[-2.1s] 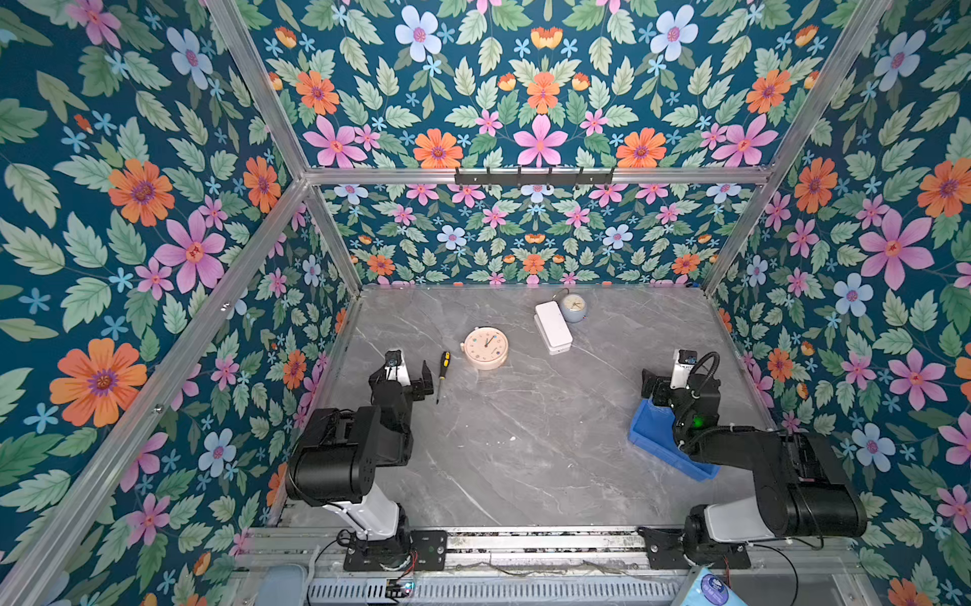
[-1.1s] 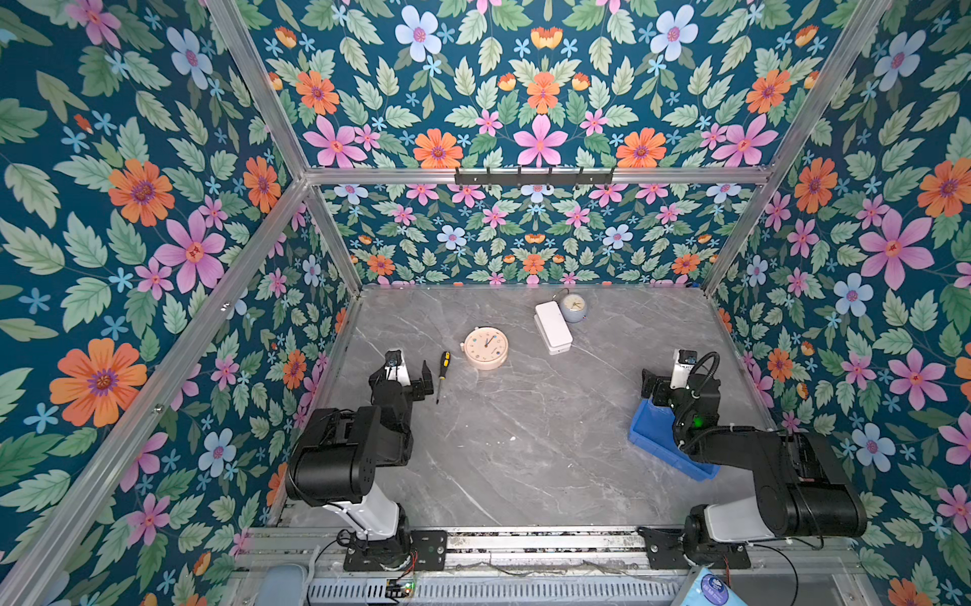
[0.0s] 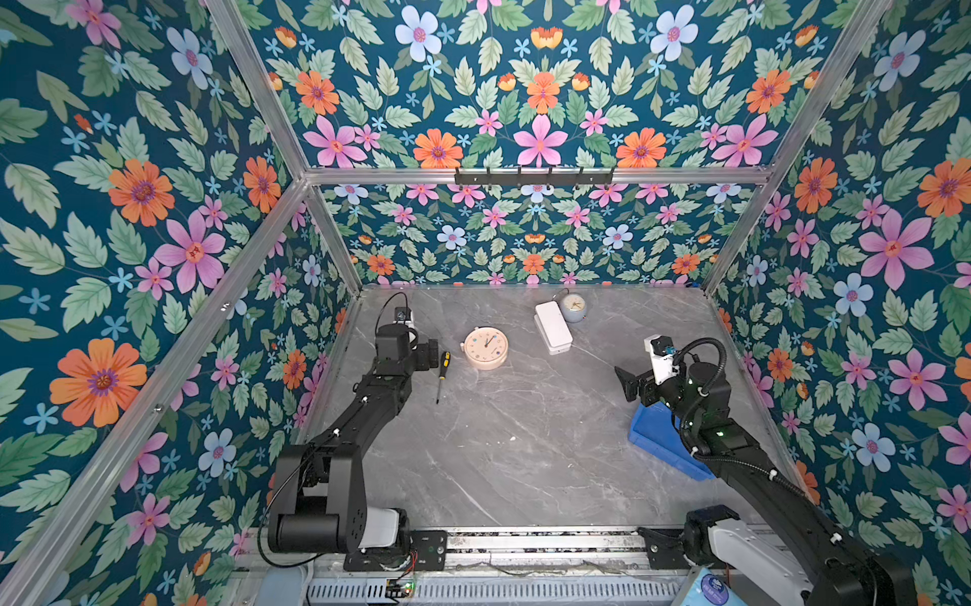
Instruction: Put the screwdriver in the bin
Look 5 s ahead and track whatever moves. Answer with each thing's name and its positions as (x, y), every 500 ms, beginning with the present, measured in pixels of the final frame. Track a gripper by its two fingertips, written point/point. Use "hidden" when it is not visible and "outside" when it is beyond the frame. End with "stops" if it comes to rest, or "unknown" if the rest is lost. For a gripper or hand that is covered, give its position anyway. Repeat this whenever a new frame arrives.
black and yellow screwdriver: (442, 374) (442, 374) (442, 374) (441, 374) (439, 376) (460, 362) (514, 352) (556, 347) (573, 350) (576, 351) (583, 353)
robot's left gripper: (396, 343)/(432, 342) (416, 349)/(448, 351) (431, 358)/(459, 361) (436, 365)/(451, 366) (440, 364)/(448, 365) (446, 344)/(454, 344) (508, 324)/(515, 323) (561, 329)/(566, 329) (569, 326)/(574, 326) stops
robot's right gripper: (616, 368)/(651, 352) (569, 394)/(594, 364) (554, 403)/(574, 369) (560, 407)/(583, 374) (566, 404)/(592, 374) (567, 383)/(597, 360) (564, 361)/(592, 346) (566, 351)/(586, 343) (569, 349)/(577, 345) stops

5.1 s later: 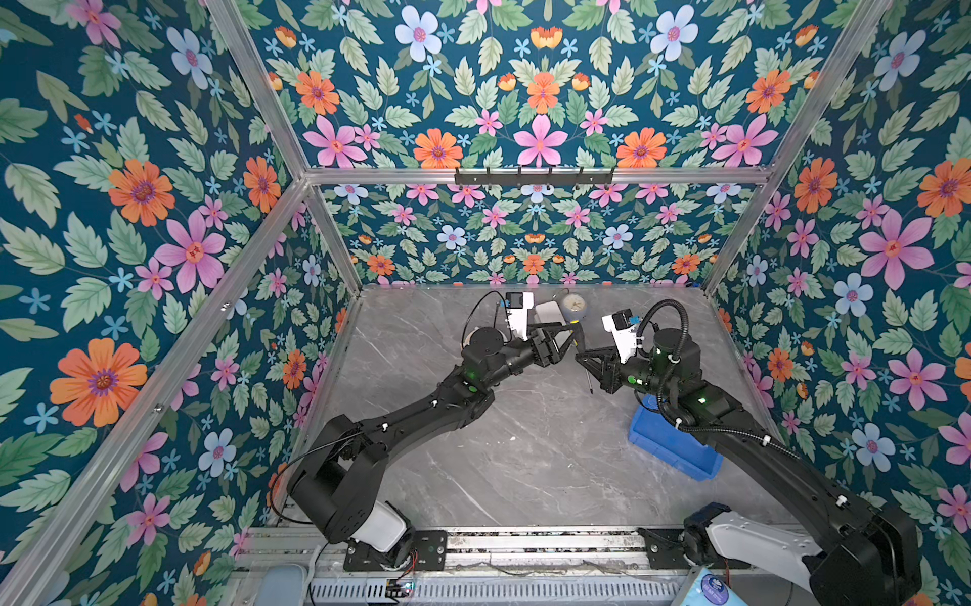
black and yellow screwdriver: (584, 353) (626, 373) (659, 420) (665, 430) stops
robot's left gripper: (562, 325)/(578, 328) (543, 328)/(572, 349) (548, 343)/(574, 372) (558, 365)/(572, 405) (556, 374)/(566, 416) (547, 374)/(562, 411) (477, 360)/(508, 380) (398, 368)/(437, 370) (389, 372)/(426, 370) (383, 367)/(421, 363) (383, 367)/(421, 363)
robot's right gripper: (578, 356)/(581, 354) (624, 374)/(628, 370) (665, 432)/(667, 427) (669, 439)/(672, 434) (667, 430)/(670, 425) (652, 432)/(674, 404) (626, 402)/(657, 383) (634, 384)/(668, 380) (635, 376)/(669, 373) stops

